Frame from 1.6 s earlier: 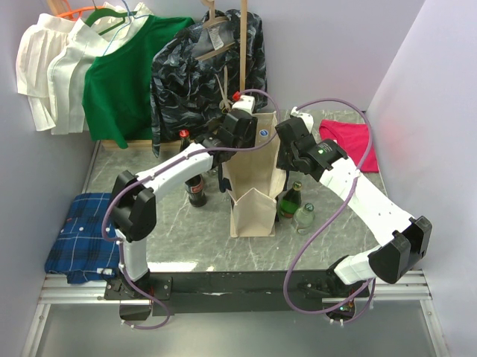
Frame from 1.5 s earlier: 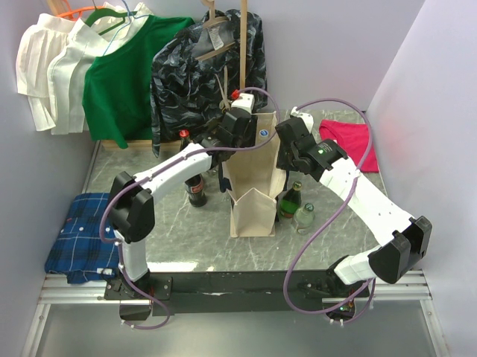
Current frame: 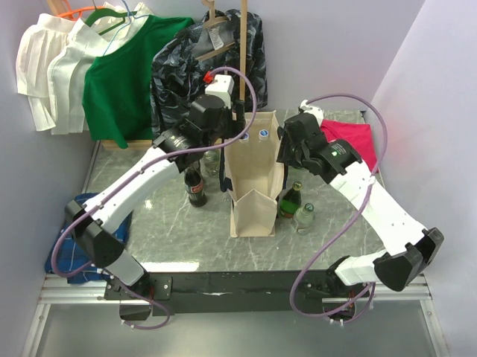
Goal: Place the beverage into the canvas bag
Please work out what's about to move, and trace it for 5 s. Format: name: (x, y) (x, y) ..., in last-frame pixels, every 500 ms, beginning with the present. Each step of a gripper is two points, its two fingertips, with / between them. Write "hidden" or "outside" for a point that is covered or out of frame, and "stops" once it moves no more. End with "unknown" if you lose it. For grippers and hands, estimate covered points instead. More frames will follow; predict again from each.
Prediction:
robot's left gripper: (221, 119)/(245, 122) (215, 130)/(241, 135) (215, 138)/(241, 142) (213, 148)/(237, 151) (213, 148)/(237, 152) stops
robot's right gripper: (280, 154)/(294, 156) (293, 160)/(308, 164) (299, 176)/(314, 180) (296, 184)/(311, 187) (292, 184)/(306, 187) (293, 184)/(302, 186) (292, 183)/(302, 185) (293, 183)/(302, 185) (296, 185)/(305, 187) (300, 185)/(309, 187) (300, 183)/(309, 185)

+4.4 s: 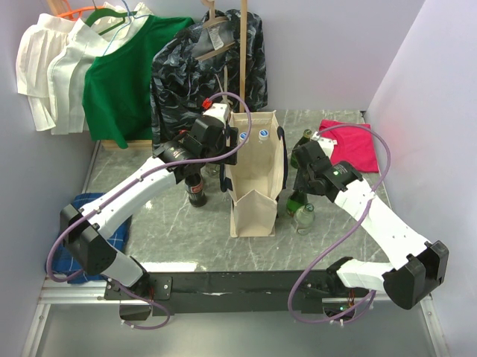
green glass bottle with orange label: (297, 200) (297, 199) (298, 194) (299, 191) (301, 185) (304, 179) (307, 170) (310, 159) (310, 152) (304, 146) (295, 141)
robot's left gripper: (213, 151)/(236, 154) (213, 152)/(235, 155) (215, 154)/(231, 156) (223, 156)/(223, 156) stops
robot's right gripper: (299, 185)/(308, 187) (300, 183)/(309, 185) (300, 175)/(309, 178) (302, 174)/(311, 177) (304, 167)/(313, 170) (308, 158)/(318, 161) (313, 148)/(323, 150) (316, 135)/(326, 138) (320, 123)/(331, 126) (315, 118)/(326, 120) (307, 109)/(318, 111)

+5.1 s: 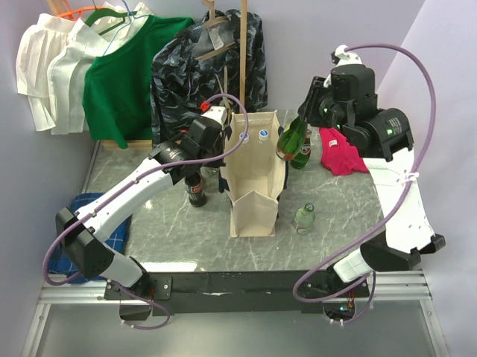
green glass bottle with orange label: (292, 139) (274, 136) (266, 135) (262, 137) (258, 142) (255, 150) (253, 159) (251, 162) (248, 165) (245, 168) (245, 169)
robot's right gripper: (300, 109)/(310, 111) (277, 106)/(287, 107) (269, 107)/(279, 107) (264, 108)/(274, 108) (260, 109)/(270, 108) (253, 123)/(263, 123) (250, 136)/(259, 136) (246, 135)/(255, 134) (243, 141)/(252, 140) (241, 147)/(250, 146) (240, 147)/(249, 146)

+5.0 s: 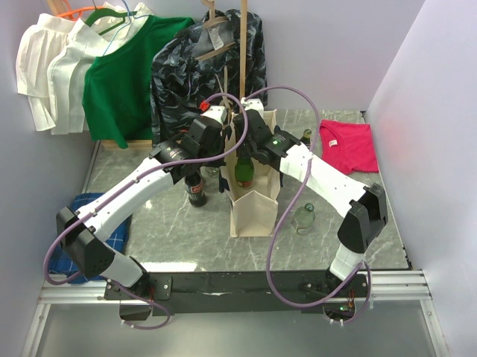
robot's right gripper: (240, 147)/(249, 146) (240, 153)/(248, 152) (240, 156)/(248, 155) (240, 158)/(248, 157) (239, 157)/(248, 156) (239, 157)/(248, 156) (238, 157)/(251, 155) (237, 153)/(252, 152) (242, 139)/(258, 139) (261, 124)/(280, 126) (294, 128)/(313, 133)

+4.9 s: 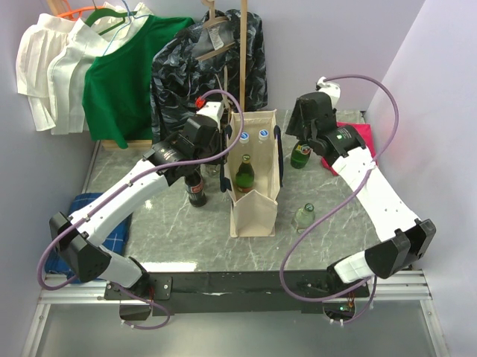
green glass bottle with yellow label: (301, 151) (301, 151) (301, 151) (301, 151) (301, 151) (301, 151) (301, 151) (302, 153) (306, 152) (310, 147) (312, 148)
robot's left gripper: (218, 152)/(228, 153) (214, 150)/(231, 152) (211, 149)/(233, 152) (209, 147)/(234, 150) (209, 147)/(234, 150) (208, 146)/(233, 150) (208, 146)/(233, 149) (208, 147)/(233, 150) (210, 148)/(234, 151) (211, 157)/(233, 159) (212, 163)/(226, 165)
robot's right gripper: (292, 125)/(311, 131) (304, 131)/(322, 137) (304, 136)/(321, 142) (302, 129)/(318, 135) (301, 131)/(314, 136) (301, 135)/(312, 139) (304, 136)/(311, 139) (305, 137)/(312, 140) (307, 139)/(315, 141) (315, 131)/(323, 134) (316, 132)/(325, 135)

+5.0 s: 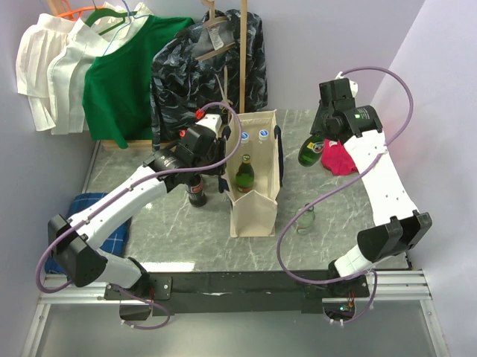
green glass bottle with yellow label: (312, 148) (309, 141) (304, 133) (298, 125) (282, 124) (274, 130) (276, 138) (275, 146) (268, 152) (265, 156) (264, 160)
robot's left gripper: (212, 163)/(225, 165) (219, 164)/(219, 164) (221, 164)/(221, 164) (224, 163)/(224, 163) (226, 163)/(226, 163) stops
robot's right gripper: (316, 131)/(325, 134) (315, 124)/(324, 127) (315, 110)/(325, 113) (304, 108)/(314, 110) (291, 102)/(301, 103) (279, 110)/(290, 111) (278, 122)/(288, 122) (276, 130)/(286, 130) (265, 134)/(274, 133) (262, 138)/(272, 137) (261, 144)/(270, 143)

